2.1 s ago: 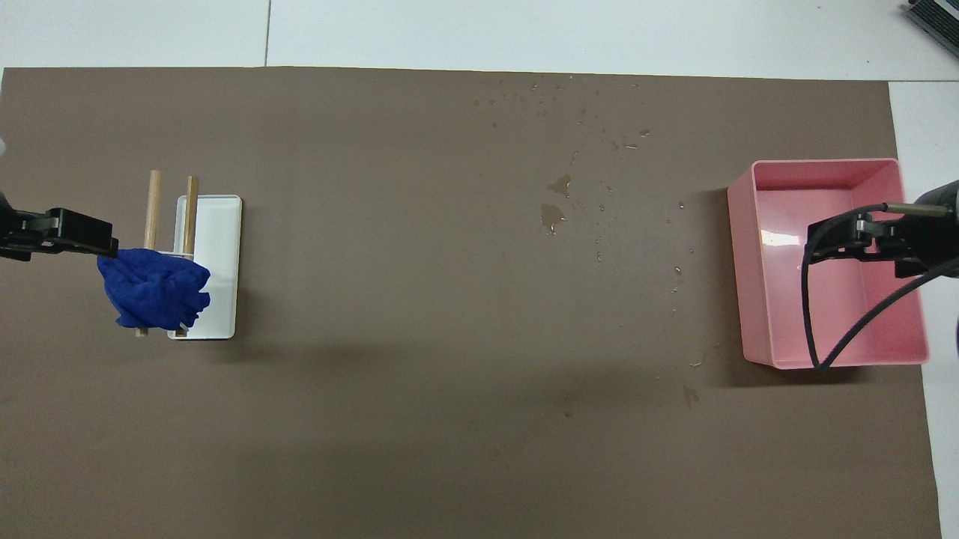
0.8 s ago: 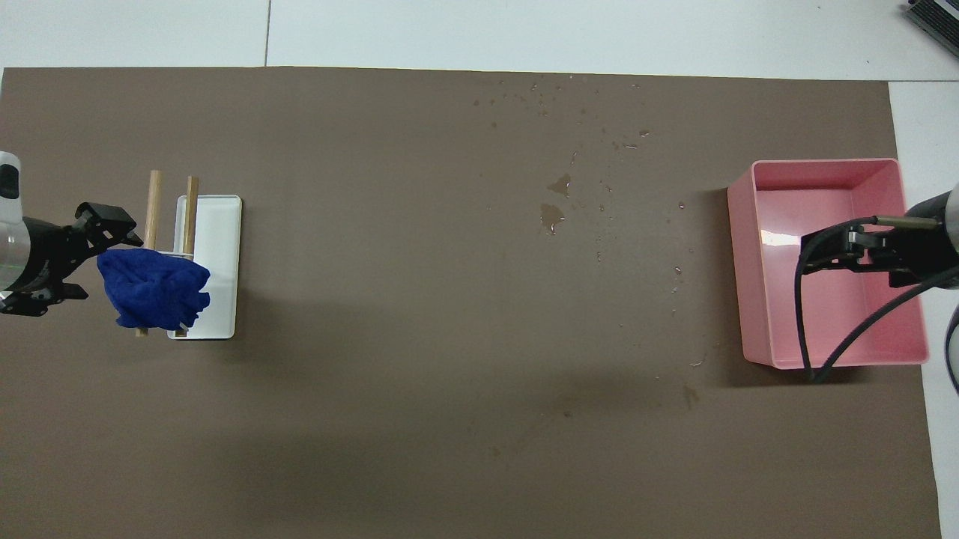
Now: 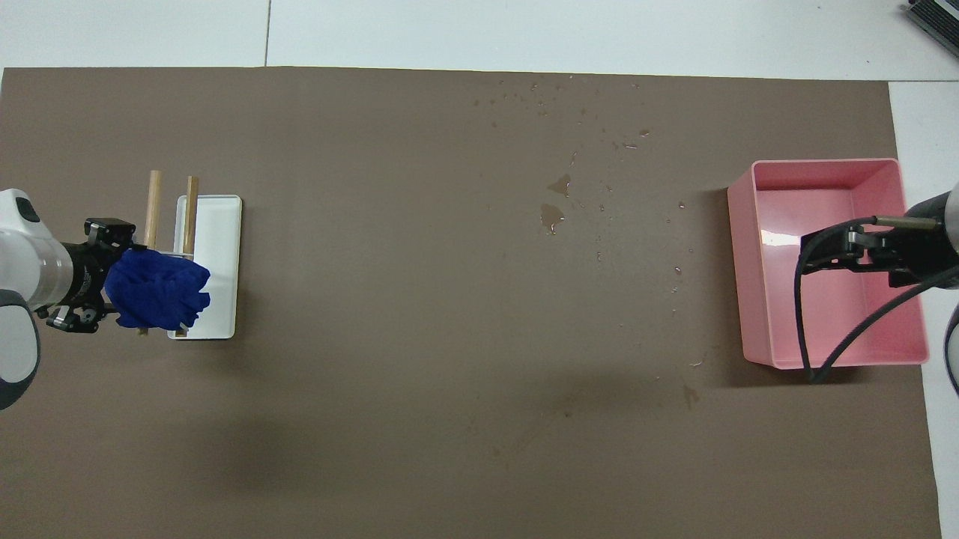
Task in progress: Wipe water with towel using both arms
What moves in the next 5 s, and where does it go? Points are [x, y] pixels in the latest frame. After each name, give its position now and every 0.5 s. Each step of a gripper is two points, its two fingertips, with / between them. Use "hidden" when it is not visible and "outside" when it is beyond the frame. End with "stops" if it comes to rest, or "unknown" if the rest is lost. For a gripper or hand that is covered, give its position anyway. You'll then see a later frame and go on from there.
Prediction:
blue towel: [156, 289] [160, 292] [165, 296] [192, 296] [264, 292] [413, 293] [553, 292] [586, 292] stops
robot's left gripper: [136, 245]/[115, 303] [141, 245]/[121, 298] [140, 267]/[133, 280] [167, 266]/[158, 279] [217, 261]/[211, 276] [377, 275]/[378, 292] [521, 277]/[524, 295] [563, 261]/[568, 280] stops
robot's right gripper: [889, 277]/[804, 265] [888, 275]/[803, 263] [888, 275]/[803, 263] [883, 277]/[799, 259] [788, 289]/[728, 232] [673, 305]/[640, 225] [615, 321]/[581, 241] [608, 331]/[575, 254] [600, 304]/[582, 261] [597, 290]/[586, 263] [595, 279]/[592, 270]

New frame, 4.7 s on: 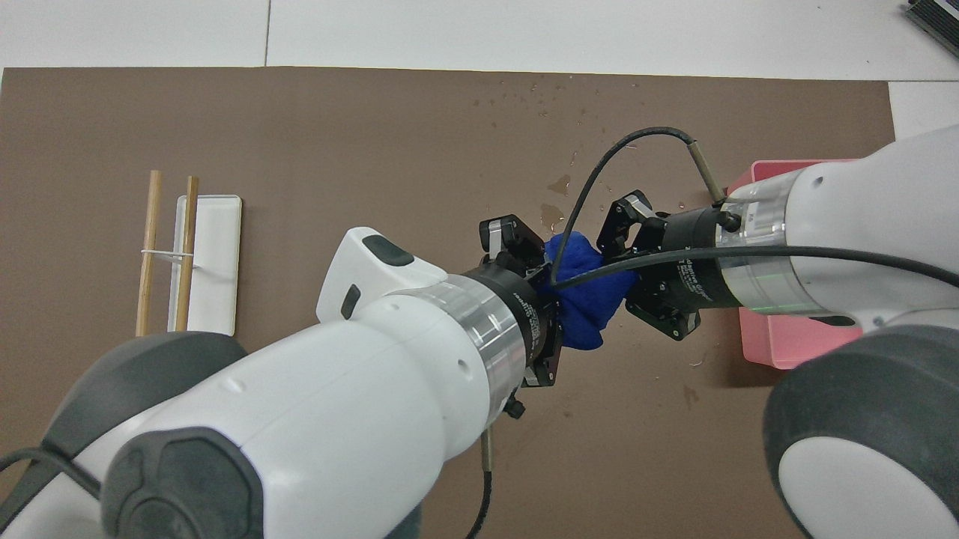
blue towel: [584, 289] [587, 285] [592, 277] [582, 261] [575, 221] [565, 178] [575, 146] [578, 136] [572, 150] [561, 184] [560, 245]
robot's left gripper: [560, 260]/[565, 279] [560, 261]/[565, 280] [561, 261]/[566, 280] [559, 258]/[564, 278] [540, 225]/[563, 315] [324, 136]/[367, 219] [200, 121]/[235, 204] [153, 138]/[164, 221] [155, 205]/[114, 271] [106, 249]/[27, 276] [100, 226]/[13, 236]
robot's right gripper: [593, 281]/[589, 272] [603, 273]/[599, 265] [615, 247]/[611, 239] [597, 224]/[595, 216] [597, 185]/[595, 177] [592, 112]/[590, 106] [603, 75]/[601, 70] [590, 120]/[588, 115] [587, 149]/[584, 146] [572, 198]/[568, 195] [565, 264]/[560, 261]

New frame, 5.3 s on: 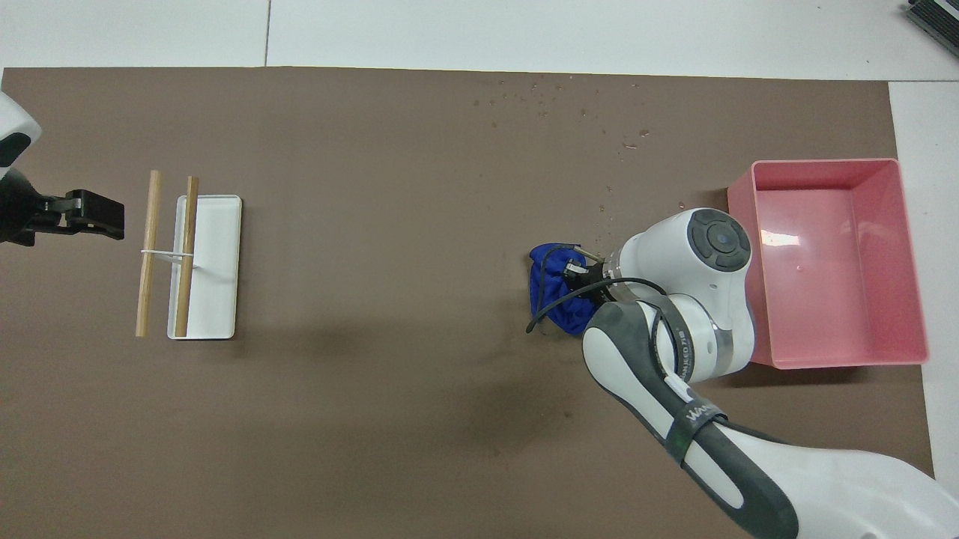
blue towel: [562, 286] [664, 290] [760, 278] [846, 264] [833, 277] [826, 275] stops
robot's left gripper: [115, 228]/[30, 235] [127, 234]/[43, 240] [144, 240]/[60, 243] [138, 240]/[53, 243] [144, 241]/[63, 242] [138, 238]/[59, 242] [137, 238]/[57, 241] [136, 238]/[57, 241] [135, 238]/[56, 241] [124, 241]/[42, 244] [103, 247]/[16, 250]
robot's right gripper: [581, 299]/[576, 296] [707, 261]/[701, 258] [878, 236]/[871, 233] [927, 229]/[919, 227] [892, 248]/[886, 246] [873, 252]/[864, 249] [870, 251]/[819, 240] [894, 235]/[818, 221] [861, 245]/[780, 230] [874, 260]/[792, 246] [882, 253]/[800, 242]

